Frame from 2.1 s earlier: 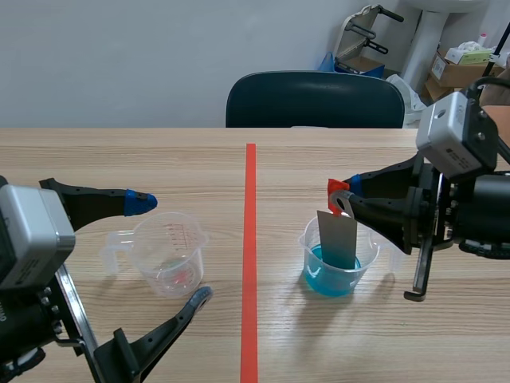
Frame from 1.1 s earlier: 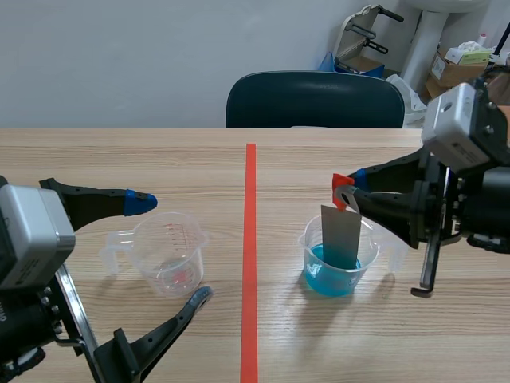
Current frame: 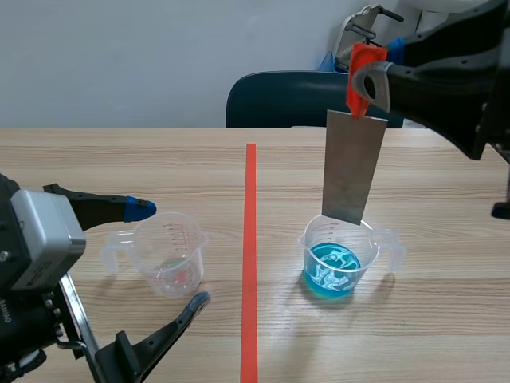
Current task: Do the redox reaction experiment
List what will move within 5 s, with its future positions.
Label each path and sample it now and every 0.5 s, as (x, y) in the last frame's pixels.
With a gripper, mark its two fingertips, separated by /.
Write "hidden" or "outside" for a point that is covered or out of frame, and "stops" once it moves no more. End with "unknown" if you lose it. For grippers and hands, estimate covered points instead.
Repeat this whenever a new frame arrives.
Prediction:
metal strip with red tape tab: (355, 148) (353, 129) (351, 127) (353, 130) (354, 131) stops
robot's left gripper: (142, 207)/(194, 280) (142, 207)/(194, 280) (142, 207)/(194, 280) (142, 207)/(194, 280) (142, 207)/(194, 280) (142, 207)/(194, 280) (142, 207)/(194, 280) (142, 207)/(194, 280) (142, 207)/(194, 280) (161, 235)/(171, 250) (168, 215)/(168, 215)
robot's right gripper: (367, 74)/(367, 72) (370, 38)/(371, 37) (370, 38)/(371, 36) (370, 42)/(371, 40) (370, 43)/(371, 41) (370, 44)/(371, 42) stops

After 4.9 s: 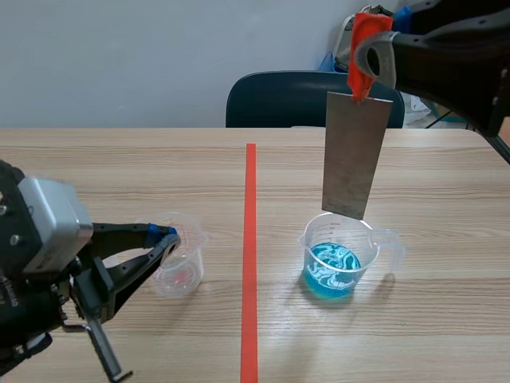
robot's left gripper: (164, 231)/(164, 231) (189, 197)/(189, 197) (227, 191)/(227, 191) (267, 201)/(267, 201) (293, 214)/(293, 214) (295, 215)/(295, 215) (268, 222)/(268, 222) (170, 208)/(170, 208) (25, 158)/(35, 167) outside outside

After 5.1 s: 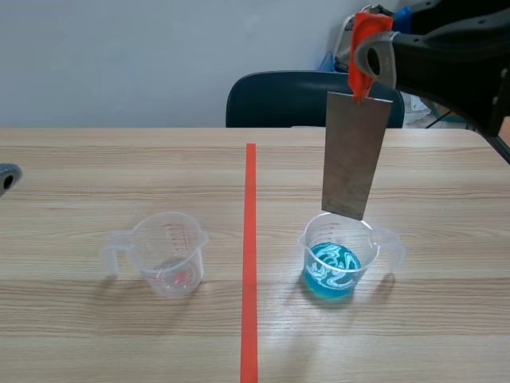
metal strip with red tape tab: (355, 134) (355, 134) (355, 134) (355, 134) (355, 134) (355, 134) (353, 132) (336, 121) (275, 105) (199, 112) (134, 130)
robot's left gripper: outside outside/(9, 153) outside/(11, 122) outside/(19, 160) outside/(20, 166) outside/(20, 173) outside/(21, 173) outside/(21, 173) outside/(21, 173) outside/(21, 173) outside/(21, 180)
robot's right gripper: (371, 47)/(371, 45) (371, 47)/(371, 45) (371, 47)/(371, 45) (371, 47)/(371, 45) (371, 47)/(371, 45) (371, 47)/(371, 45) (370, 46)/(371, 45) (344, 36)/(345, 34) (279, 20)/(279, 19) (180, 20)/(181, 19) (102, 41)/(104, 39)

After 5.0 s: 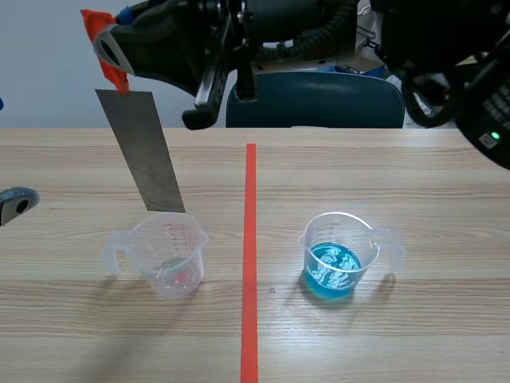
metal strip with red tape tab: (135, 129) (118, 144) (121, 160) (123, 160) (123, 160) (123, 160) (123, 160) (123, 160) (124, 160) (130, 162) (135, 182)
robot's left gripper: outside/(21, 177) outside outside outside outside outside stops
robot's right gripper: (108, 39)/(109, 38) (84, 57)/(86, 55) (88, 76)/(89, 75) (89, 76)/(90, 75) (89, 76)/(90, 75) (89, 76)/(90, 75) (89, 76)/(90, 75) (89, 76)/(90, 75) (92, 77)/(93, 76) (98, 79)/(99, 78) (101, 110)/(102, 109)

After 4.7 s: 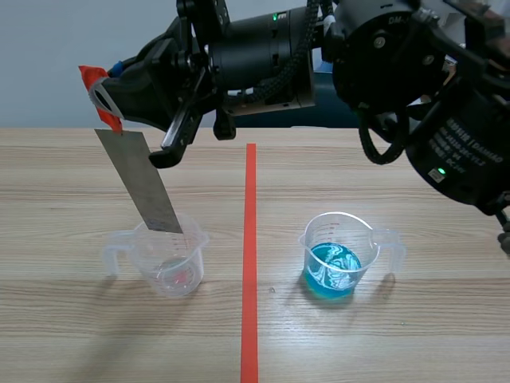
metal strip with red tape tab: (134, 164) (135, 195) (149, 211) (154, 222) (154, 232) (147, 248) stops
robot's right gripper: (103, 89)/(104, 88) (109, 128)/(110, 126) (126, 165)/(127, 163) (129, 181)/(129, 180) (125, 189)/(133, 172) (95, 214)/(135, 143) (93, 213)/(134, 142) (97, 216)/(137, 146) stops

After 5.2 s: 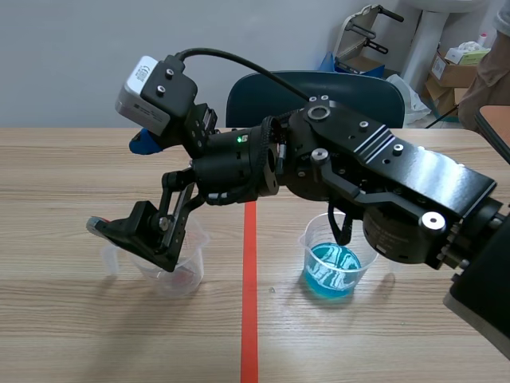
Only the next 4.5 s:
metal strip with red tape tab: (146, 249) (143, 255) (141, 261) (139, 266) stops
robot's left gripper: outside outside outside outside outside (58, 189)/(58, 189) (116, 175)/(116, 175) (101, 160)/(101, 160) (101, 165)/(101, 165) (68, 138)/(135, 193)
robot's right gripper: (97, 216)/(136, 145) (96, 216)/(136, 145) (108, 148)/(167, 76) (284, 174)/(344, 107) (336, 226)/(402, 153) (352, 229)/(423, 162) stops

